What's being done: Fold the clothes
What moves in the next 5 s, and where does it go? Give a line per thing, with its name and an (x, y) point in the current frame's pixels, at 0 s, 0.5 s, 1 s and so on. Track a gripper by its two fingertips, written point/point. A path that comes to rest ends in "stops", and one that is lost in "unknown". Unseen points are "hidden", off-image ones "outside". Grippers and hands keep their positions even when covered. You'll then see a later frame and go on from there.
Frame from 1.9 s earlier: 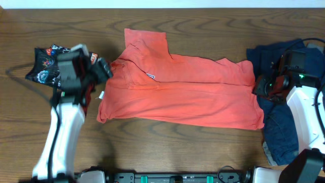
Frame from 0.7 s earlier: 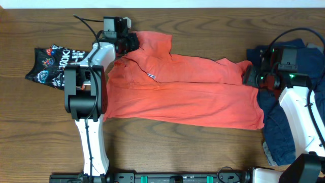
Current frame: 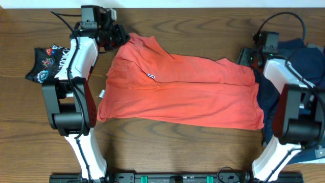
red t-shirt: (178, 90) (178, 90) (178, 93) (179, 96) (178, 102) (177, 104) stops
robot's left gripper: (129, 38)/(129, 38) (128, 40)/(128, 40) (115, 46)/(116, 46) (111, 60)/(111, 60) (101, 87)/(102, 87) (99, 99)/(99, 99) (99, 99)/(99, 99) (99, 99)/(99, 99) (98, 117)/(99, 117) (95, 106)/(103, 103) (115, 95)/(125, 93)
robot's right gripper: (240, 55)/(254, 58) (245, 62)/(245, 62) (262, 63)/(262, 63) (267, 79)/(267, 79) (266, 95)/(266, 95) (266, 105)/(268, 106) (265, 109)/(272, 110) stops

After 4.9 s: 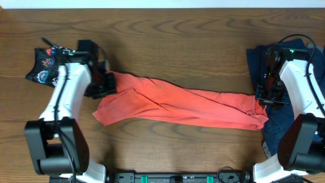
robot's left gripper: (108, 95)/(118, 93) (125, 92)/(135, 92) (131, 97)/(132, 97) (136, 98)/(137, 98) (170, 105)/(171, 105) (181, 111)/(187, 114) (144, 100)/(155, 100) (118, 96)/(130, 94) (115, 92)/(118, 91) (107, 79)/(108, 79) (99, 87)/(110, 82)

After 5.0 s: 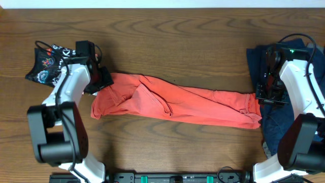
red t-shirt: (170, 102) (170, 102) (170, 102) (170, 102) (170, 102) (169, 102) (165, 103) (162, 103) (167, 103) (175, 101) (169, 101)
robot's left gripper: (99, 87)/(110, 82) (124, 79)/(136, 77) (143, 91)/(143, 91) (141, 71)/(148, 72) (136, 80)/(146, 81) (124, 99)/(134, 99) (111, 105)/(123, 102) (99, 97)/(123, 92) (99, 100)/(124, 95) stops
robot's right gripper: (264, 107)/(272, 108) (263, 107)/(272, 108) (263, 107)/(271, 108) (263, 107)/(271, 108) (262, 106)/(271, 108) (259, 105)/(268, 107) (250, 102)/(263, 105) (233, 107)/(249, 111) (230, 109)/(230, 109) (254, 89)/(254, 89) (198, 88)/(198, 88)

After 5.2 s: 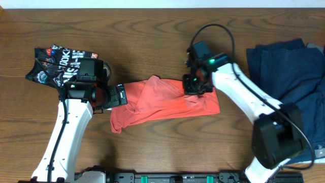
red t-shirt: (162, 102) (161, 102) (161, 102) (161, 102) (148, 100) (140, 98) (161, 101) (162, 101) (160, 98) (171, 98) (183, 99)
robot's left gripper: (99, 103)/(124, 97) (99, 103)/(124, 98) (104, 102)/(127, 98) (124, 104)/(131, 102) (101, 95)/(102, 95) (129, 85)/(129, 84) (157, 93)/(166, 93) (174, 97)/(185, 100) (134, 57)/(149, 59) (145, 78)/(160, 79) (146, 104)/(159, 104)
robot's right gripper: (186, 92)/(187, 92) (161, 95)/(171, 93) (196, 87)/(211, 86) (204, 85)/(220, 85) (219, 84)/(235, 85) (224, 85)/(241, 87) (224, 86)/(241, 87) (216, 81)/(233, 82) (176, 79)/(191, 74) (196, 105)/(197, 105) (205, 88)/(211, 87)

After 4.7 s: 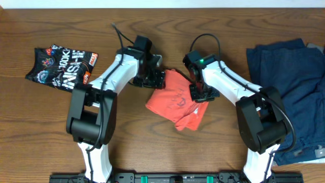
red t-shirt: (179, 100) (185, 98) (190, 97) (190, 97) (188, 96) (185, 95) (185, 95) (186, 94) (150, 77) (88, 57) (69, 67)
robot's left gripper: (150, 85)/(165, 87) (143, 113)/(156, 112) (153, 67)/(167, 67) (159, 86)/(173, 87) (164, 112)/(167, 112) (146, 84)/(167, 83) (160, 79)/(177, 80) (181, 88)/(184, 88) (146, 60)/(147, 60) (50, 60)/(58, 54) (44, 61)/(57, 46)
robot's right gripper: (202, 101)/(206, 100) (207, 80)/(216, 79) (208, 86)/(222, 84) (210, 104)/(211, 104) (211, 73)/(213, 72) (214, 84)/(228, 82) (215, 88)/(230, 87) (215, 90)/(230, 89) (223, 82)/(243, 83) stops

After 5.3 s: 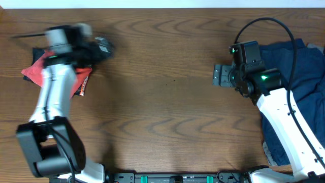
robot's left gripper: (98, 56)/(117, 48) (110, 115)/(134, 110) (92, 110)/(119, 109) (80, 127)/(110, 128) (80, 127)/(110, 128) (80, 127)/(110, 128) (80, 127)/(110, 128) (80, 127)/(110, 128) (80, 127)/(110, 128) (82, 121)/(110, 118) (83, 107)/(109, 102)
robot's right gripper: (215, 72)/(240, 74) (229, 97)/(254, 104) (243, 94)/(271, 100) (247, 114)/(274, 121) (246, 123)/(273, 130) (240, 101)/(269, 100) (233, 103)/(260, 101) stops

